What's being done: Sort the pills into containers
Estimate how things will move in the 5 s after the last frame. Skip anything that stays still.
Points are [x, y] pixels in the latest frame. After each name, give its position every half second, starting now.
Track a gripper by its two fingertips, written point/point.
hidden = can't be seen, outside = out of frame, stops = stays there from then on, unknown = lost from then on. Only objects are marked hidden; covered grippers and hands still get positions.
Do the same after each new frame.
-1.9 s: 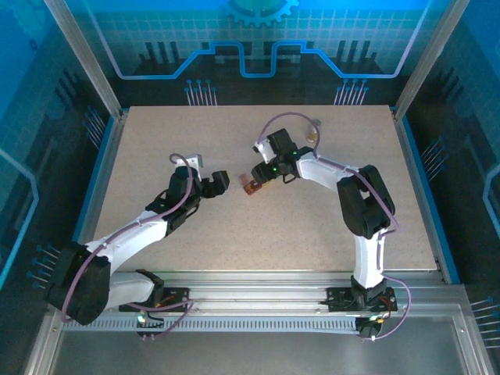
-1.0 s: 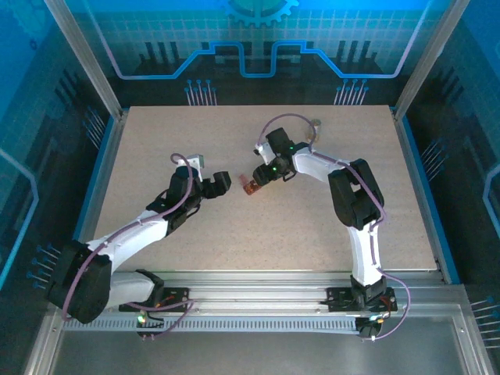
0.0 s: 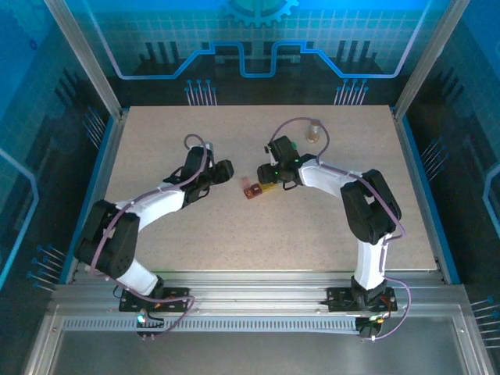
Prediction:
robot's left gripper: [213, 172]/[228, 168] [221, 177]/[232, 174] [229, 181]/[239, 179] [236, 188]/[245, 186] [238, 192]/[247, 190] [242, 196]/[251, 195] [244, 195]/[251, 194] [244, 191]/[250, 190] [237, 188]/[246, 186] [241, 191]/[248, 189] [242, 193]/[248, 191]
robot's right gripper: [263, 176]/[276, 173] [263, 183]/[277, 179] [263, 183]/[276, 179] [263, 182]/[276, 179] [263, 182]/[276, 179] [263, 182]/[276, 179] [264, 181]/[277, 179] [265, 180]/[278, 178] [266, 186]/[279, 187] stops

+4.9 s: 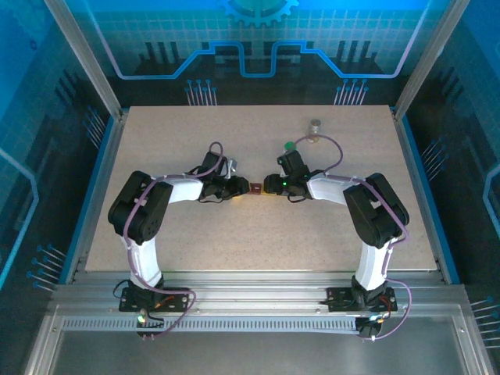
robot's left gripper: [241, 193]/[248, 190] [245, 191]/[250, 190] [248, 189]/[250, 188] [240, 178]/[250, 177] [242, 169]/[253, 174] [248, 172]/[254, 186] [247, 180]/[251, 196] [250, 185]/[253, 201] [251, 181]/[252, 198] [252, 180]/[253, 196] [252, 184]/[253, 195]

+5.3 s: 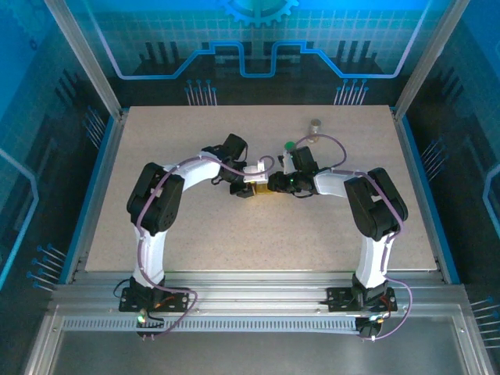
robot's left gripper: [252, 185]/[253, 194] [252, 175]/[255, 189] [251, 177]/[254, 196] [251, 171]/[256, 191] [248, 161]/[254, 181] [246, 158]/[253, 178] [246, 158]/[254, 177] [233, 140]/[251, 158] [202, 136]/[229, 146] [188, 159]/[211, 157] [193, 165]/[216, 163]
robot's right gripper: [268, 185]/[273, 186] [269, 185]/[274, 186] [269, 186]/[274, 186] [269, 186]/[274, 186] [269, 186]/[274, 186] [269, 186]/[275, 186] [270, 184]/[276, 184] [268, 177]/[275, 178] [269, 169]/[279, 168] [281, 149]/[297, 143] [281, 148]/[296, 142]

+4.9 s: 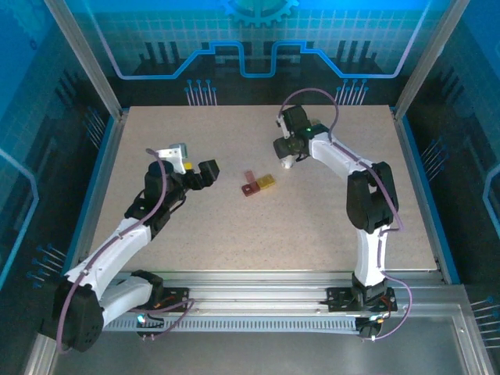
white pill bottle with green cap: [288, 155] [288, 155] [287, 155] [287, 155] [280, 160] [270, 167] [266, 172] [266, 173] [265, 163] [265, 162] [264, 165]
robot's left gripper: [192, 165]/[215, 162] [198, 167]/[221, 165] [200, 168]/[223, 167] [212, 165]/[235, 167] [245, 157]/[261, 178] [259, 164]/[268, 190] [268, 173]/[273, 193] [269, 175]/[273, 189] [266, 168]/[272, 180] stops
robot's right gripper: [281, 149]/[297, 143] [281, 150]/[295, 145] [280, 149]/[290, 146] [281, 150]/[290, 147] [277, 143]/[285, 138] [267, 159]/[272, 151] [264, 164]/[268, 156] [264, 166]/[268, 157] [269, 157]/[282, 142] [259, 151]/[270, 142] [256, 152]/[266, 144]

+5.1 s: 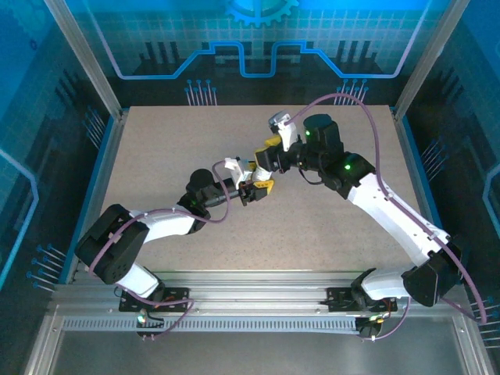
robot's left gripper: [266, 170]/[272, 182] [268, 171]/[273, 184] [268, 170]/[274, 184] [268, 169]/[274, 183] [267, 171]/[273, 184] [267, 171]/[273, 184] [267, 171]/[273, 184] [266, 173]/[272, 187] [266, 174]/[271, 187] [265, 175]/[270, 189] [264, 173]/[273, 197]
robot's right gripper: [256, 153]/[265, 144] [264, 154]/[271, 148] [265, 151]/[271, 146] [265, 146]/[273, 141] [272, 150]/[283, 142] [270, 156]/[280, 148] [269, 157]/[278, 148] [275, 154]/[282, 146] [276, 155]/[279, 151] [277, 155]/[278, 154] [266, 156]/[266, 155]

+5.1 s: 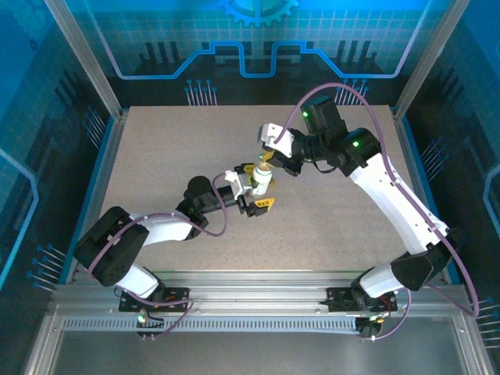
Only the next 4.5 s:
white pill bottle with green cap: [262, 177] [262, 180] [261, 183] [261, 184] [260, 182] [256, 168] [251, 157] [252, 160] [254, 162] [255, 163]
robot's left gripper: [263, 173]/[273, 199] [265, 178]/[267, 202] [264, 186]/[264, 204] [263, 191]/[263, 205] [264, 191]/[265, 205] [254, 169]/[261, 183] [248, 157]/[259, 168] [253, 162]/[262, 174] [255, 164]/[264, 176] [256, 166]/[265, 178]
robot's right gripper: [265, 157]/[265, 156] [269, 170]/[269, 169] [264, 170]/[263, 170] [262, 170]/[262, 170] [262, 175]/[259, 157] [268, 179]/[266, 152] [254, 156]/[265, 135] [256, 167]/[264, 144] [253, 173]/[259, 152] [252, 170]/[254, 162]

